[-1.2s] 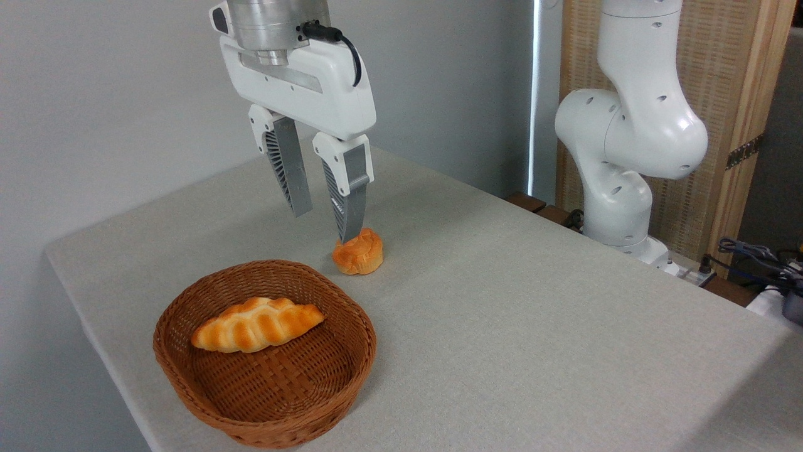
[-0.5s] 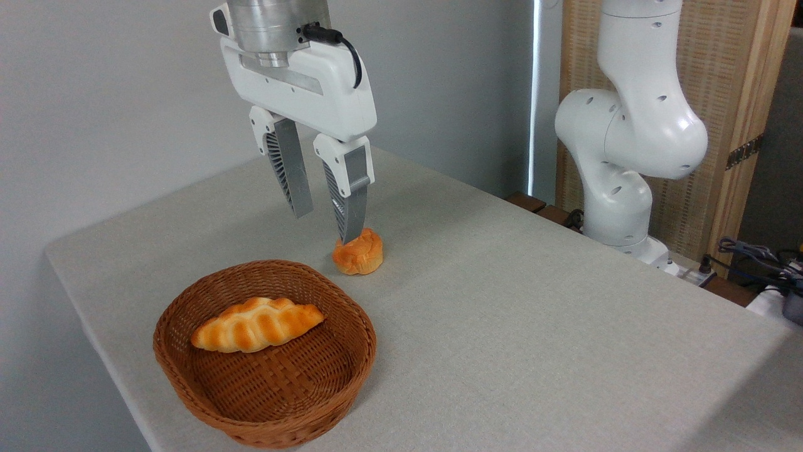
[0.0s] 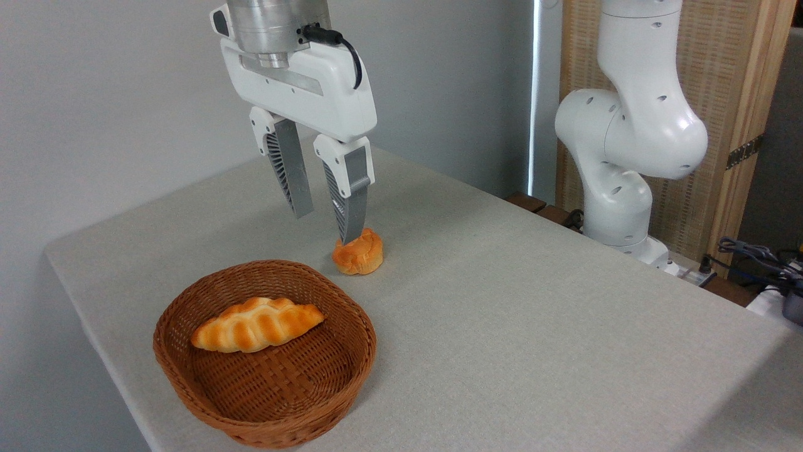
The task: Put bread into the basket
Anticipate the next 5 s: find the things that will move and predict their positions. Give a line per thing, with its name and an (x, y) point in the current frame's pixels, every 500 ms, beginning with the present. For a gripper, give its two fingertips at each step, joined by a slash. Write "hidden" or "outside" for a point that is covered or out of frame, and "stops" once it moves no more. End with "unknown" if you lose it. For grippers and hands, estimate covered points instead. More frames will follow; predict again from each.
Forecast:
white gripper with grey fingers: (304, 215)/(350, 241) (305, 216)/(351, 242) (308, 219)/(354, 245) (318, 221)/(361, 248) (338, 222)/(372, 251) (349, 223)/(377, 254) (345, 224)/(371, 257) (343, 227)/(367, 260) (342, 232)/(364, 263) (341, 235)/(362, 265) (344, 241)/(359, 260)

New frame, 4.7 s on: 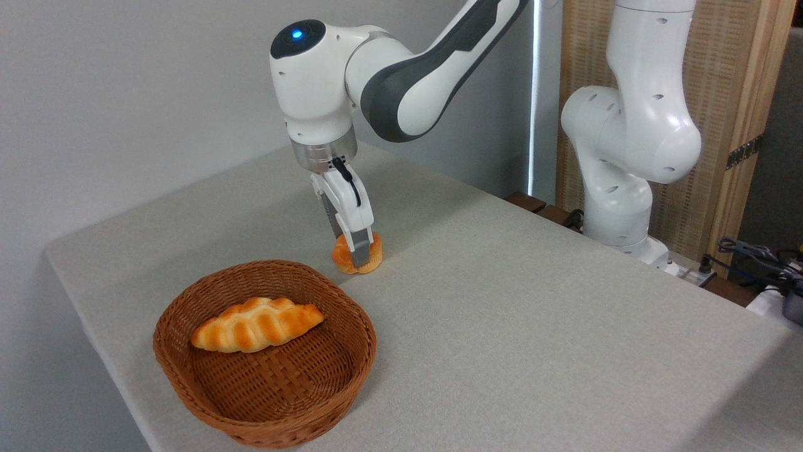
round orange bread roll: (358, 251) (358, 251) (330, 236) (302, 221) (285, 253) (271, 297) (257, 340) (251, 344) (253, 366) (255, 382) (255, 382)
white gripper with grey fingers: (341, 236)/(361, 265) (346, 244)/(358, 257) (319, 229)/(329, 243) (292, 214)/(301, 228) (276, 244)/(284, 260) (263, 286)/(271, 305) (251, 328)/(258, 349) (247, 336)/(253, 357) (243, 322)/(256, 356) (250, 281)/(278, 322) (276, 229)/(321, 261)

